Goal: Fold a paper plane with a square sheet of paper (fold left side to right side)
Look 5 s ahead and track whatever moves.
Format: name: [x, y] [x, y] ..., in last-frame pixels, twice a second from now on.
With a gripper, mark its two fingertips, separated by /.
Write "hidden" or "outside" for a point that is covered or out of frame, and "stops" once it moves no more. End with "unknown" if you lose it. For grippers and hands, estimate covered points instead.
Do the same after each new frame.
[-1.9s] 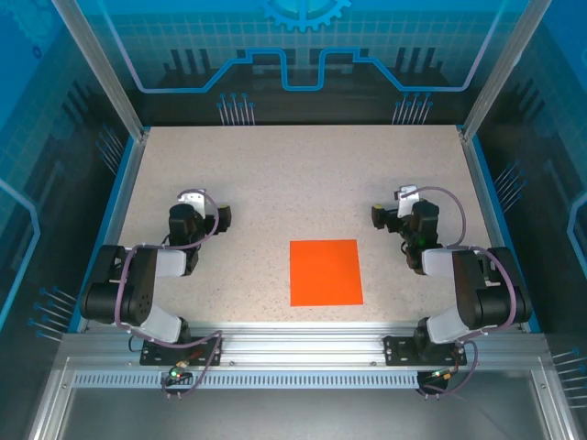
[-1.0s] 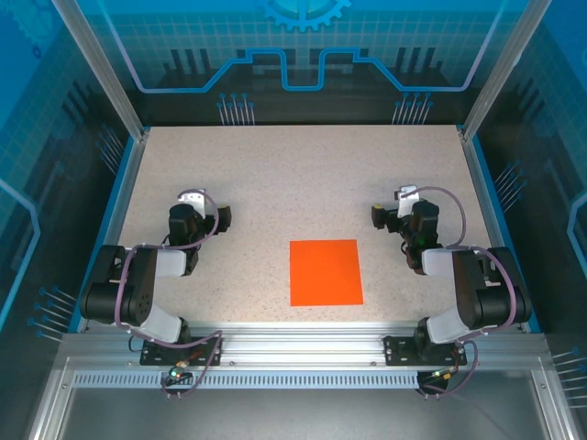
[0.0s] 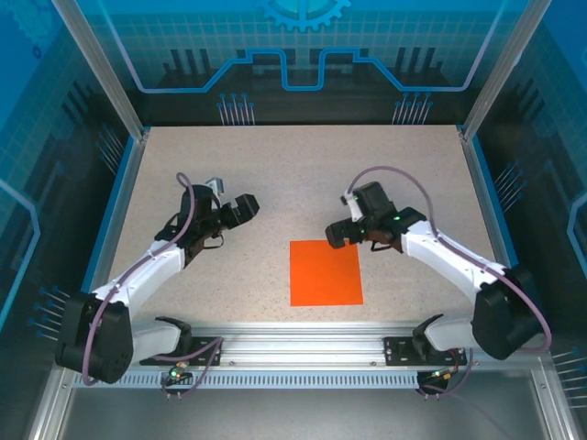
orange square paper sheet: [325, 272] [322, 266] [319, 260] [311, 236] [309, 231] [309, 231] [309, 231] [309, 230] [309, 226] [319, 204] [322, 191]
robot's left gripper: [230, 214]/[254, 203] [239, 220]/[262, 208] [236, 218]/[261, 207] [234, 220]/[258, 208] [258, 223]/[277, 212] [277, 234]/[295, 225] [280, 242]/[293, 235] [281, 241]/[293, 235] [278, 238]/[294, 231] [250, 205]/[266, 195] [261, 176]/[271, 177]
robot's right gripper: [333, 234]/[363, 224] [317, 268]/[338, 256] [312, 264]/[333, 255] [302, 228]/[324, 225] [304, 213]/[328, 210] [312, 211]/[339, 206] [312, 216]/[339, 211] [308, 225]/[333, 220] [312, 226]/[322, 225] [316, 208]/[322, 208] [323, 188]/[326, 186]

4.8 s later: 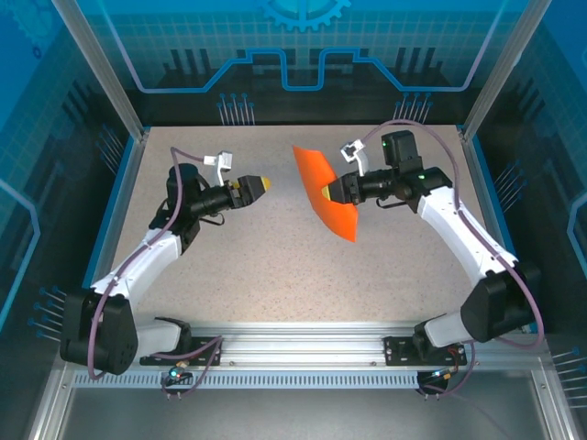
orange square paper sheet: [326, 192] [316, 191] [315, 193] [314, 204] [309, 235] [305, 242] [309, 241] [314, 240] stops
robot's left gripper: [256, 186]/[269, 182] [277, 172]/[282, 180] [289, 181]/[289, 182] [289, 193]/[289, 193] [284, 235]/[284, 235] [280, 236]/[281, 236] [281, 233]/[288, 230] [302, 228]/[312, 223] [308, 228]/[309, 227] stops
robot's right gripper: [323, 192]/[327, 190] [323, 188]/[324, 185] [325, 188]/[326, 185] [338, 190]/[354, 186] [349, 212]/[361, 214] [331, 233]/[334, 233] [327, 240]/[329, 240] [325, 239]/[328, 239] [331, 221]/[341, 224] [319, 217]/[332, 223] [316, 224]/[317, 224]

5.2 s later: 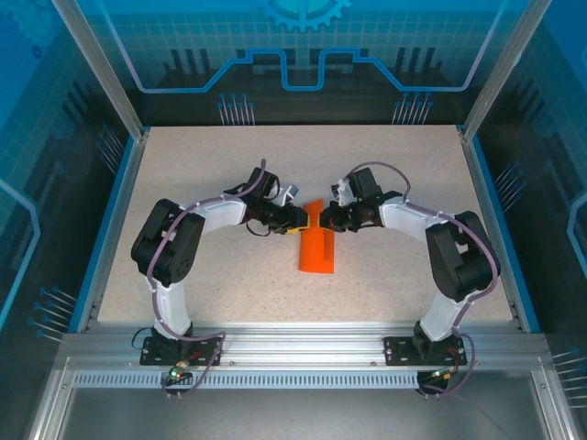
robot's left gripper: [304, 229]/[310, 226] [295, 229]/[307, 225] [299, 237]/[311, 234] [299, 239]/[311, 237] stops
robot's right gripper: [319, 225]/[319, 225] [324, 232]/[324, 233] [326, 235]/[328, 236] [326, 233]/[335, 235] [352, 226]/[373, 232] [358, 224]/[383, 232] [361, 223]/[386, 232] [362, 223]/[386, 232] [362, 223]/[386, 232] [362, 222]/[387, 232] [358, 225]/[382, 235]

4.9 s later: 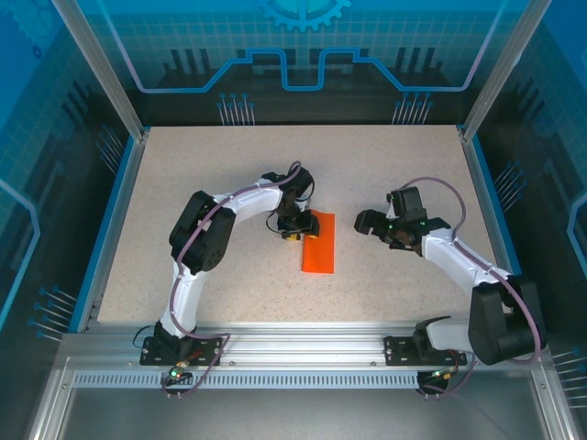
robot's right gripper: [360, 224]/[384, 234] [347, 234]/[355, 237] [333, 238]/[333, 238] [329, 241]/[329, 241] [329, 242]/[329, 242] [329, 241]/[329, 241] [330, 237]/[331, 237] [332, 234]/[333, 234] stops

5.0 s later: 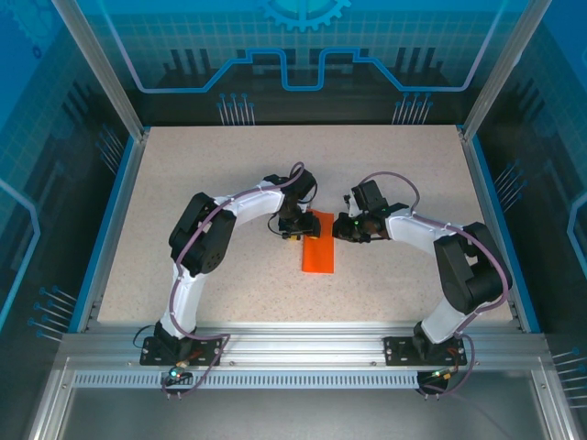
robot's left gripper: [299, 240]/[314, 239] [299, 240]/[314, 239] [299, 240]/[314, 239] [289, 230]/[307, 228] [308, 221]/[311, 220] [312, 239]/[314, 238] [307, 238]/[309, 238] [304, 240]/[305, 239] [295, 235]/[297, 234] [312, 241]/[314, 241] [311, 243]/[313, 243]
robot's right gripper: [334, 233]/[335, 234] [328, 240]/[328, 240] stops

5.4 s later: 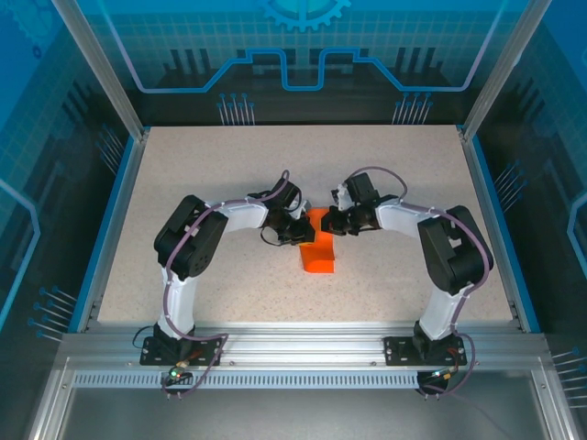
robot's left gripper: [311, 243]/[313, 243] [311, 243]/[313, 243] [310, 250]/[313, 250] [308, 263]/[310, 263] [308, 274]/[310, 274] [300, 270]/[303, 270] [310, 243]/[313, 242] [310, 244]/[313, 244] [310, 245]/[313, 244] [310, 244]/[313, 244] [312, 237]/[316, 236]
robot's right gripper: [321, 229]/[321, 229] [317, 229]/[317, 229] [318, 231]/[318, 231] [318, 231]/[318, 231] [318, 232]/[318, 232] [318, 232]/[318, 232] [318, 232]/[318, 232] [318, 231]/[318, 231] [324, 224]/[324, 224] [328, 259]/[328, 259] [330, 262]/[330, 262]

